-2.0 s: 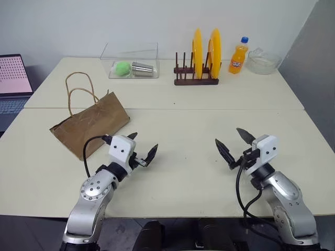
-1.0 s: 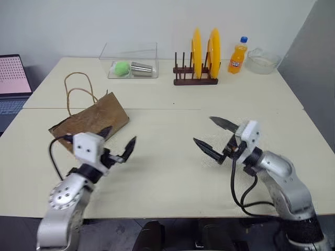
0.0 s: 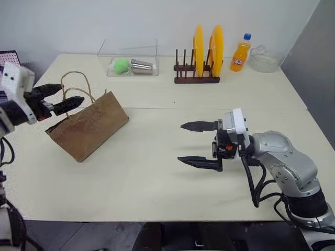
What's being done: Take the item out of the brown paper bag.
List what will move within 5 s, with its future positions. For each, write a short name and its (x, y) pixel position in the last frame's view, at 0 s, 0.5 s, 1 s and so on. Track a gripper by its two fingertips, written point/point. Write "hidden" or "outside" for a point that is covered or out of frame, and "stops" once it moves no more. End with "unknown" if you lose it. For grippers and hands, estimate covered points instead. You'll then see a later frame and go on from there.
brown paper bag: (90, 124) (87, 124) (88, 123) (110, 107) (148, 106) (166, 107) (166, 109) (165, 110) (165, 110) (162, 111) (161, 111)
left gripper: (63, 86)/(84, 98) (73, 73)/(86, 83) (84, 75)/(86, 77) (111, 53)/(113, 56) (157, 51)/(159, 53) (181, 58)/(182, 61) (177, 64)/(178, 66) (176, 70)/(177, 72) (160, 68)/(167, 88) (135, 85)/(141, 107) (123, 104)/(132, 127)
right gripper: (181, 127)/(177, 158) (187, 112)/(180, 144) (187, 119)/(181, 150) (192, 120)/(184, 151) (209, 123)/(198, 150) (220, 126)/(205, 150) (225, 124)/(208, 147) (225, 122)/(208, 144) (221, 120)/(205, 142) (214, 110)/(204, 125) (198, 92)/(195, 98)

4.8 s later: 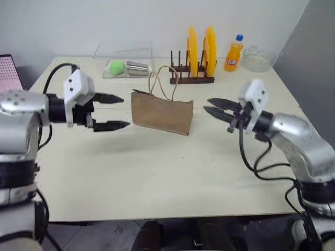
brown paper bag: (161, 111) (161, 111) (156, 126) (152, 139) (155, 142) (155, 142) (156, 142) (157, 137) (158, 131) (159, 128) (158, 127)
left gripper: (124, 100)/(130, 123) (121, 108)/(134, 131) (113, 116)/(125, 140) (110, 125)/(120, 149) (128, 142)/(127, 169) (142, 156)/(134, 181) (152, 168)/(146, 183) (165, 157)/(163, 162) (171, 136)/(171, 138) (169, 127)/(169, 129) (172, 122)/(172, 124)
right gripper: (207, 100)/(203, 107) (185, 81)/(184, 85) (176, 111)/(176, 114) (172, 134)/(172, 136) (187, 148)/(186, 159) (193, 160)/(192, 177) (193, 160)/(191, 177) (191, 159)/(189, 177) (177, 152)/(176, 171) (161, 153)/(163, 170) (158, 158)/(159, 163)

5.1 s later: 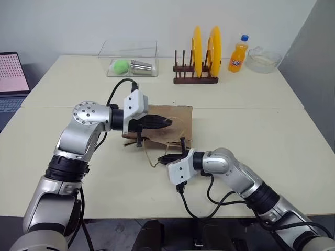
brown paper bag: (158, 127) (160, 127) (159, 124) (158, 124) (158, 124) (159, 125) (160, 125) (160, 124) (152, 125) (152, 122) (152, 122)
cola bottle with red label: hidden (162, 129) (161, 129) (159, 129) (160, 129) (160, 129) (160, 129) (160, 130) (152, 131) (149, 117) (211, 106)
left gripper: (172, 121)/(172, 123) (173, 83)/(173, 85) (169, 77)/(170, 79) (171, 84)/(171, 86) (170, 85)/(170, 87) (169, 83)/(169, 86) (169, 83)/(169, 85) (169, 82)/(169, 84) (163, 83)/(163, 85) stops
right gripper: (158, 158)/(158, 161) (162, 166)/(163, 168) (164, 163)/(164, 165) (169, 140)/(168, 155) (152, 128)/(148, 141) (151, 125)/(147, 139) (153, 124)/(150, 139) (153, 124)/(152, 138) (152, 122)/(151, 141) (151, 103)/(149, 133) (210, 99)/(205, 118)

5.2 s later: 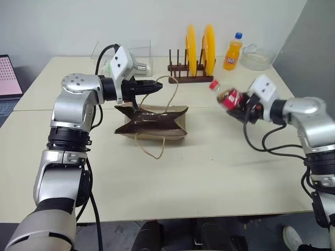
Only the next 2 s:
brown paper bag: (152, 122) (153, 122) (155, 120) (157, 113) (154, 110)
cola bottle with red label: (236, 101) (238, 120) (240, 124) stops
left gripper: (162, 84)/(163, 86) (163, 84)/(163, 86) (163, 81)/(164, 84) (156, 64)/(161, 74) (135, 58)/(146, 81)
right gripper: (233, 97)/(227, 111) (244, 110)/(239, 128) (244, 109)/(239, 131) (215, 107)/(199, 131) (210, 102)/(192, 123)

